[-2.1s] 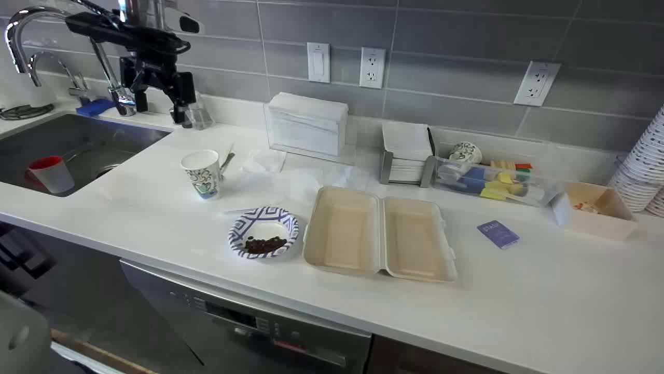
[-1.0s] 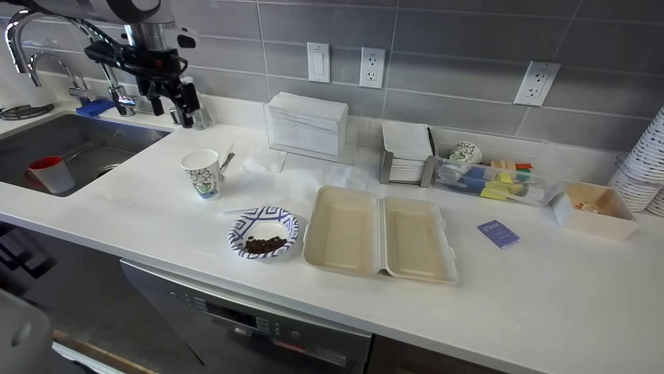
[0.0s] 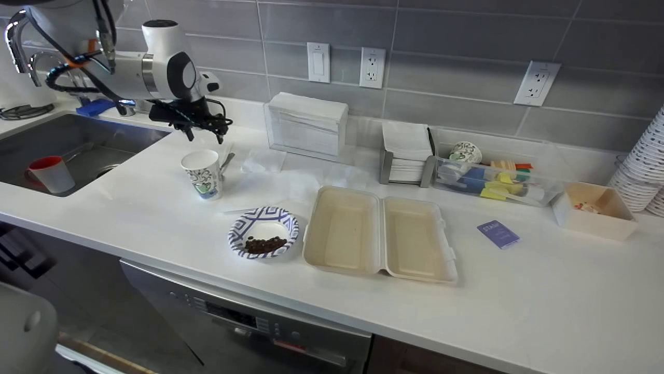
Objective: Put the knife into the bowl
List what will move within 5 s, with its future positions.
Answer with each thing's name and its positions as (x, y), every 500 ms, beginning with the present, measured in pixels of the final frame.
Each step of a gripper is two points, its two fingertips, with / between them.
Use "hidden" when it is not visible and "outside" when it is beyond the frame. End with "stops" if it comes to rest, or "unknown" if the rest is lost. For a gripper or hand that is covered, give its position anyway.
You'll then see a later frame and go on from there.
gripper: (220, 142)/(193, 140) (224, 144)/(198, 142) (226, 154)/(201, 150) (224, 154)/(198, 148) (221, 156)/(196, 149) (222, 155)/(196, 148) (224, 156)/(197, 150) (219, 156)/(192, 148) (209, 156)/(182, 147) (214, 156)/(187, 148) (217, 150)/(190, 144)

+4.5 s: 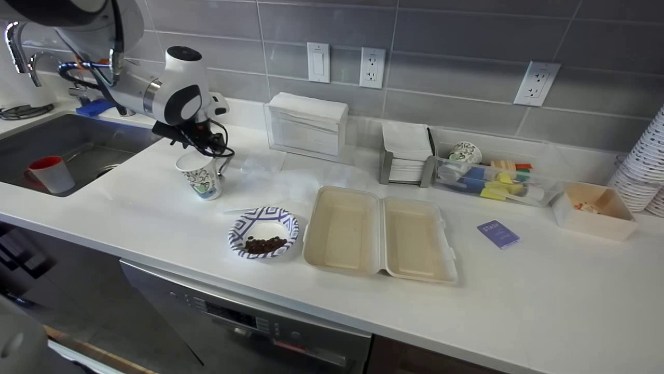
cream plastic knife: (220, 161) (219, 161) (218, 161) (217, 161) (217, 161) (216, 161) (213, 159) (209, 158) (210, 152) (212, 139) (214, 123)
gripper: (214, 156)/(187, 148) (217, 151)/(190, 144) (219, 154)/(191, 150) (216, 156)/(199, 155) (220, 158)/(199, 157) (220, 158)/(204, 157) (218, 157)/(207, 157) (215, 157)/(211, 157) (214, 154)/(210, 154) (211, 141)/(207, 141) (215, 122)/(211, 122)

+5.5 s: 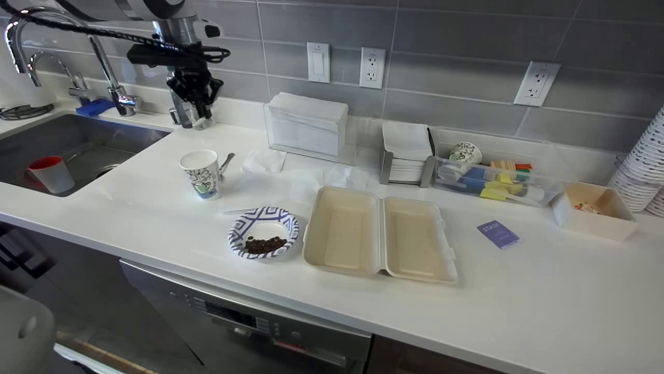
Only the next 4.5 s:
cream plastic knife: (209, 117) (204, 137) (230, 202) (230, 204) (231, 215) (233, 225) (246, 228) (249, 233) stops
gripper: (210, 117)/(205, 117) (202, 138)/(198, 137) (228, 205)/(225, 202) (227, 207)/(225, 205) (224, 219)/(223, 216) (229, 227)/(229, 224) (243, 229)/(242, 226) (245, 233)/(242, 225) (244, 206)/(232, 187) (229, 153)/(199, 139)

